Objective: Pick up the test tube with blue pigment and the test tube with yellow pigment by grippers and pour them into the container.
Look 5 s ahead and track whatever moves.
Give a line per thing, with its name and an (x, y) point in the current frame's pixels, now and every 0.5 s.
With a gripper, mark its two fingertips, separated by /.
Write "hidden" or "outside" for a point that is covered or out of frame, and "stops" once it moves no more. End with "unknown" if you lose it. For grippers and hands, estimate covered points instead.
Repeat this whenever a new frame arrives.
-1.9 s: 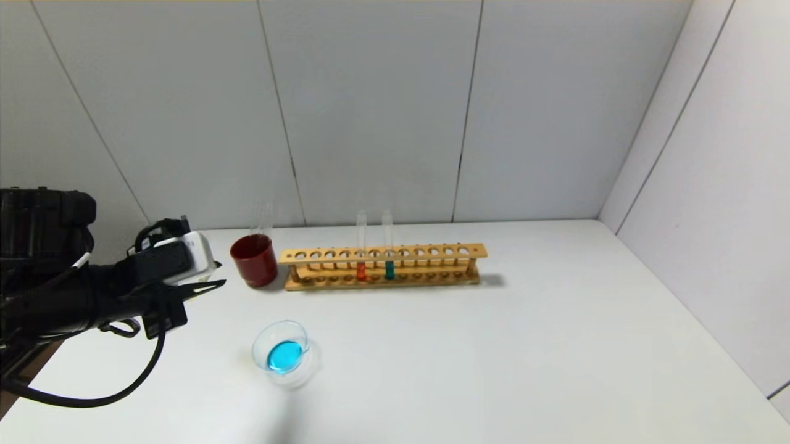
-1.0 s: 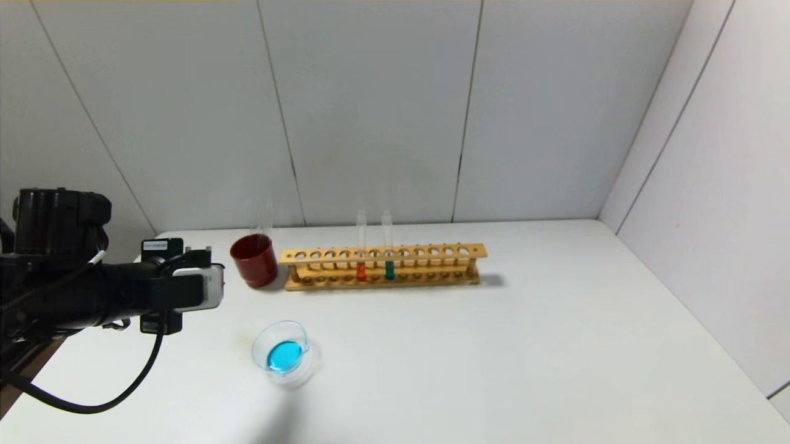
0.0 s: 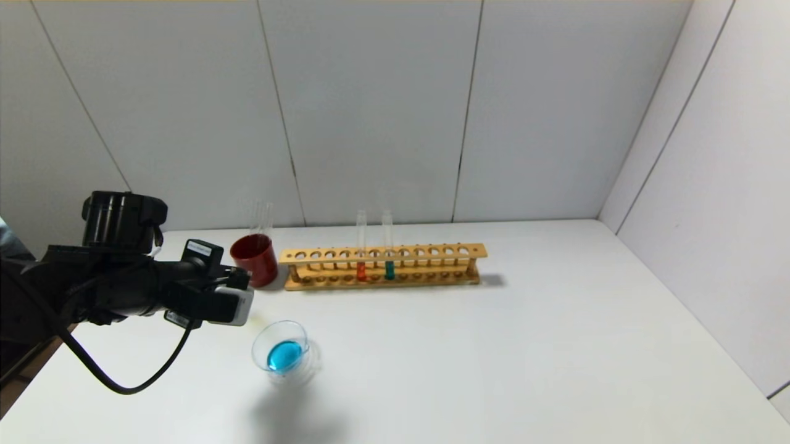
test tube with yellow pigment: (237, 284) (249, 285) (250, 287) (247, 289) (247, 290) (252, 285) (249, 279) stops
robot's left gripper: (240, 271)/(237, 281) (253, 267)/(250, 276) (254, 270)/(251, 279) (255, 273)/(251, 281) (257, 278)/(252, 286) (266, 281)/(261, 288) stops

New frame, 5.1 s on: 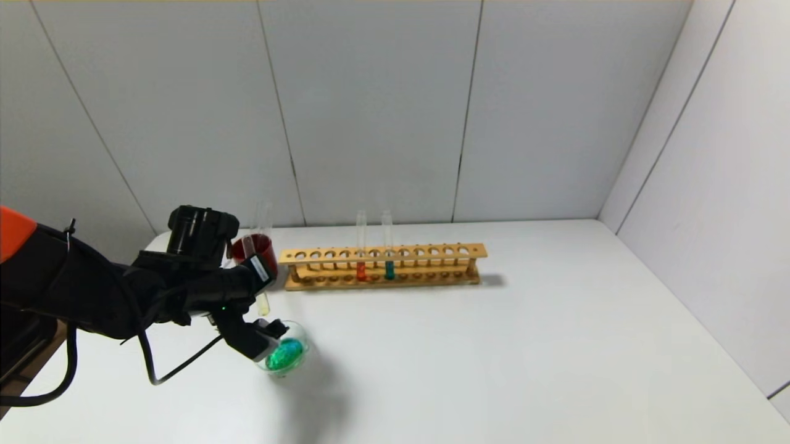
test tube with yellow pigment: (255, 275) (255, 265) (249, 261) (255, 261) (265, 217) (236, 203) (206, 189) (219, 203) (226, 221) (233, 234) (241, 244)
robot's left gripper: (269, 280)/(262, 285) (268, 267)/(260, 271) (263, 264)/(255, 269) (252, 253)/(249, 262) (261, 221)/(265, 231) (232, 159)/(241, 162) (204, 165)/(213, 165) (219, 180)/(227, 179) (220, 198)/(227, 197) (223, 207)/(230, 206) (227, 211)/(239, 209)

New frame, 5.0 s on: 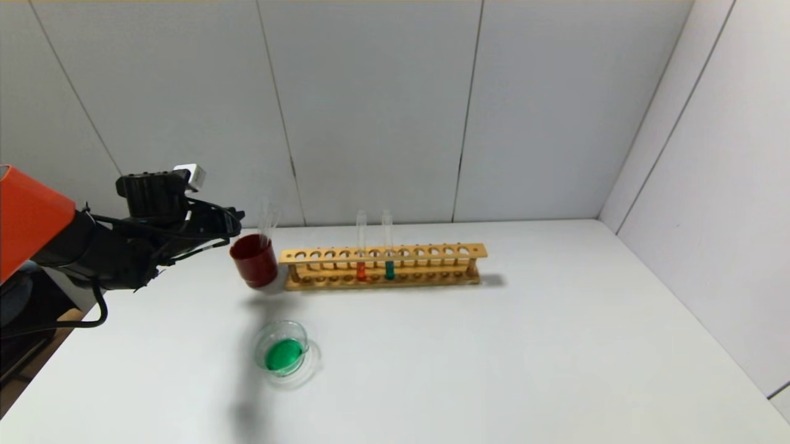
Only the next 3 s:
robot's left gripper: (227, 211)/(239, 209) (212, 196)/(254, 192) (164, 152)/(222, 148) outside/(65, 149) outside outside outside

